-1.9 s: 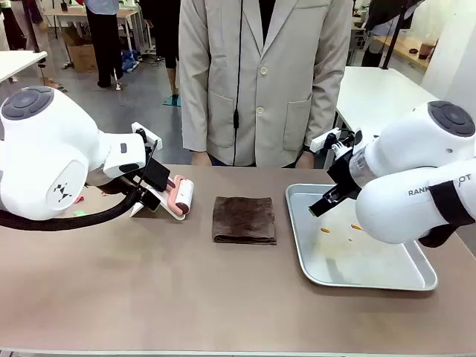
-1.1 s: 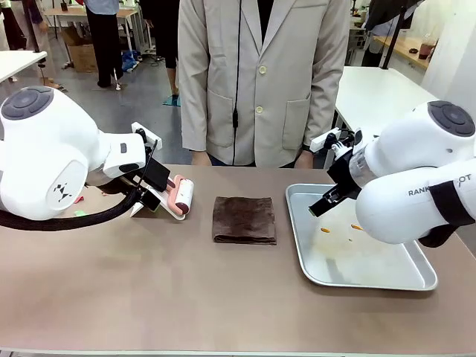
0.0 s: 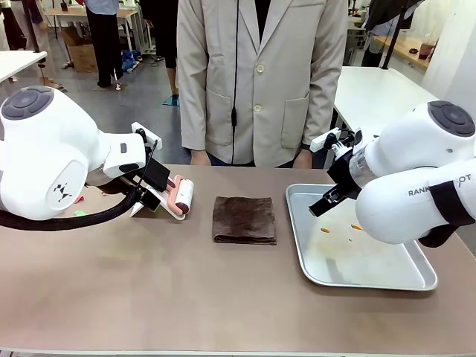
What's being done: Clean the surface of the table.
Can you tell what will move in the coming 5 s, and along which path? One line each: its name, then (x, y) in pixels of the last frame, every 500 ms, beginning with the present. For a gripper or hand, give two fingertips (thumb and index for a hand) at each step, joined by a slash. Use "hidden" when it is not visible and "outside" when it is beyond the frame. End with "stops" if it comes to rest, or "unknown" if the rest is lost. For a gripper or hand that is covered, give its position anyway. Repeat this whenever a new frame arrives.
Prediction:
robot's left gripper: (155, 209)/(129, 193) (155, 205)/(128, 189) (125, 179)/(96, 167) (58, 162)/(49, 163) outside outside/(7, 172) (32, 126)/(35, 154) (23, 128)/(27, 157) (15, 133)/(21, 162) (3, 120)/(7, 149) (94, 125)/(83, 149)
robot's right gripper: (336, 194)/(312, 211) (338, 201)/(313, 214) (373, 197)/(346, 197) (425, 179)/(415, 152) outside outside outside outside outside (468, 164)/(455, 134) (361, 185)/(335, 173)

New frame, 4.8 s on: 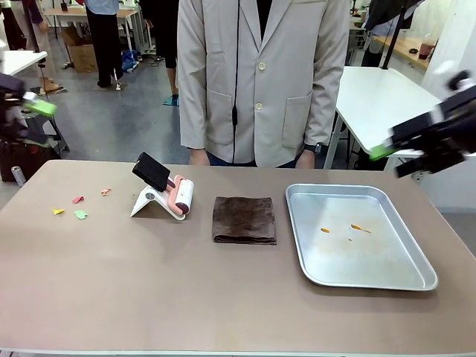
robot's left gripper: (50, 113)/(48, 141) (119, 141)/(100, 158) (117, 151)/(96, 166) (115, 150)/(94, 165) (115, 151)/(94, 165) (137, 155)/(115, 170) (147, 161)/(124, 175) (154, 163)/(132, 179) (155, 161)/(135, 179) stops
robot's right gripper: (400, 172)/(377, 153) (321, 195)/(293, 189) (298, 203)/(268, 200) (296, 203)/(267, 201) (296, 203)/(267, 201) (282, 198)/(253, 195) (267, 202)/(239, 200) (275, 208)/(244, 208) (275, 209)/(244, 212) (279, 214)/(248, 216) (283, 218)/(251, 217)

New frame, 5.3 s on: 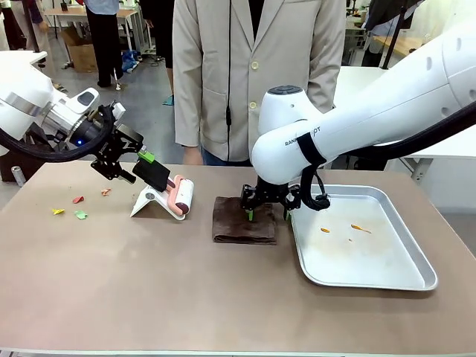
pink lint roller with black handle: (166, 185) (166, 185) (166, 185) (166, 184) (165, 181) (161, 164) (140, 141) (83, 130) (24, 149) (0, 159) (0, 161)
brown cloth: (244, 220) (244, 220) (244, 220) (245, 221) (245, 221) (242, 214) (248, 186) (260, 145) (342, 170) (384, 185) (390, 188)
hand on the left: (202, 170)/(196, 179) (207, 169)/(201, 178) (210, 167)/(204, 176) (213, 165)/(206, 175) (213, 167)/(207, 176) (213, 168)/(207, 178) (213, 170)/(207, 179) (213, 171)/(207, 180) stops
robot's left gripper: (154, 162)/(136, 181) (152, 172)/(144, 180) (148, 175)/(147, 177) (148, 174)/(145, 177) (148, 171)/(145, 174) (142, 155)/(139, 158) (122, 131)/(121, 135) (42, 106)/(42, 113) outside outside outside
robot's right gripper: (283, 219)/(251, 218) (272, 224)/(256, 222) (262, 225)/(259, 225) (259, 225)/(257, 224) (259, 225)/(257, 224) (257, 209)/(254, 209) (244, 171)/(242, 169) (267, 135)/(267, 133) (354, 162)/(356, 160) (402, 171)/(404, 169) (401, 172)/(403, 170)

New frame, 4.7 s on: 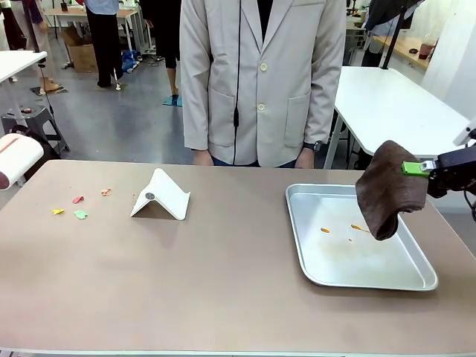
brown cloth: (390, 188) (390, 189) (390, 189) (390, 189) (390, 189) (390, 189) (399, 199) (408, 209) (414, 215) (402, 210) (399, 212)
hand on the right: (295, 173)/(300, 182) (296, 173)/(300, 182) (296, 172)/(300, 182) (297, 156)/(301, 164) (300, 129)/(303, 136) (303, 146)/(327, 166) stops
robot's right gripper: (401, 172)/(403, 169) (401, 172)/(403, 170) (401, 172)/(403, 170) (401, 172)/(403, 170) (401, 172)/(403, 170) (401, 172)/(403, 170) (401, 172)/(403, 170) (404, 195)/(405, 193) (421, 204)/(420, 203) (404, 201)/(403, 201) (404, 202)/(403, 202)

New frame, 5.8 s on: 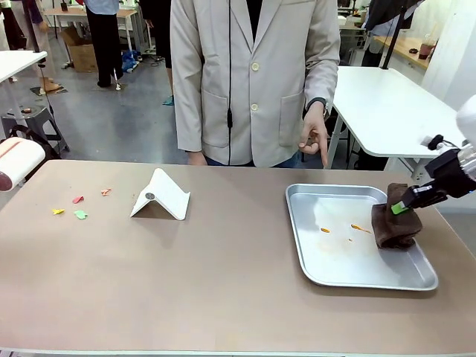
brown cloth: (396, 219) (387, 221) (379, 222) (368, 224) (351, 225) (331, 228) (331, 228) (336, 227) (342, 226) (351, 221) (362, 215)
hand on the left: (207, 176)/(201, 185) (202, 177)/(196, 186) (197, 178)/(192, 187) (192, 180)/(187, 189) (188, 186)/(182, 195) (192, 185)/(186, 195) (200, 183)/(194, 192) (209, 180)/(203, 190) (218, 178)/(212, 188) (221, 178)/(215, 188) (222, 178)/(216, 188)
hand on the right: (300, 147)/(325, 166) (295, 145)/(317, 164) (289, 143)/(309, 162) (286, 145)/(303, 163) (293, 166)/(302, 176) (293, 170)/(300, 180) (297, 172)/(303, 182) (302, 174)/(306, 184) (306, 176)/(310, 186) (308, 177)/(312, 186) (310, 177)/(314, 187)
robot's right gripper: (395, 212)/(393, 212) (378, 221)/(377, 221) (371, 225)/(369, 225) (356, 228)/(355, 227) (341, 228)/(339, 228) (318, 232)/(317, 232) (308, 236)/(307, 236) (308, 236)/(307, 236) (324, 229)/(322, 229) (353, 223)/(351, 223) (355, 207)/(354, 206)

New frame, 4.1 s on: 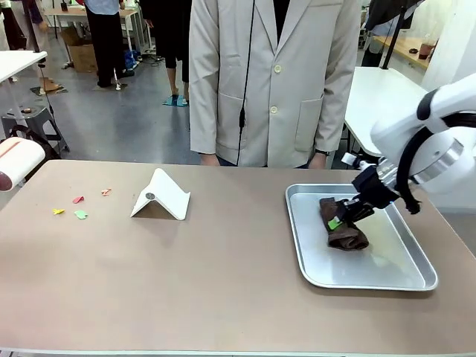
brown cloth: (343, 225) (354, 220) (365, 210) (382, 185) (448, 170) (456, 175) stops
robot's right gripper: (331, 228)/(329, 228) (355, 221)/(353, 221) (356, 201)/(355, 200) (384, 168)/(384, 166) (463, 147)/(466, 143) outside stops

